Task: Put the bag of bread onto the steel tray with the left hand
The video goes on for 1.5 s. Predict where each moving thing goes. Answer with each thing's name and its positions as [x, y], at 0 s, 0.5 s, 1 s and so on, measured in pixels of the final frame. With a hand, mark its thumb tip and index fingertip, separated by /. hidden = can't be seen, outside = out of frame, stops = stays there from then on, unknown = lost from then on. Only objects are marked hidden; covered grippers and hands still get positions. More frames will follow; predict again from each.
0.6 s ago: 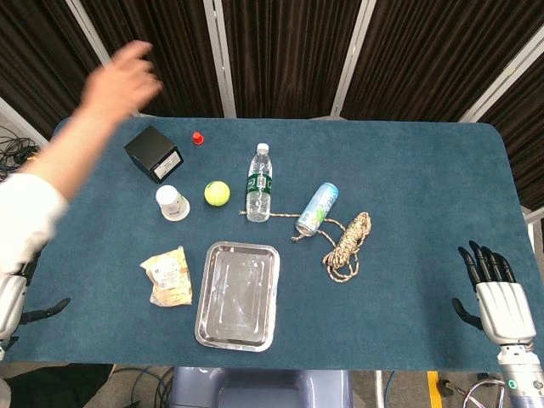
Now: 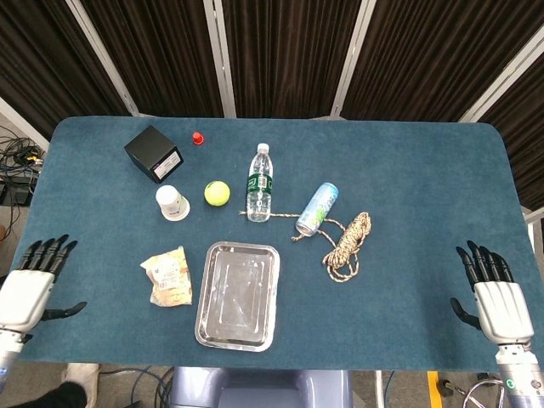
bag of bread: [168, 277] [168, 277] [172, 278] [204, 283]
left robot hand: [86, 303]/[76, 242] [146, 299]/[155, 244] [164, 290]/[162, 256] [192, 294]/[197, 257]

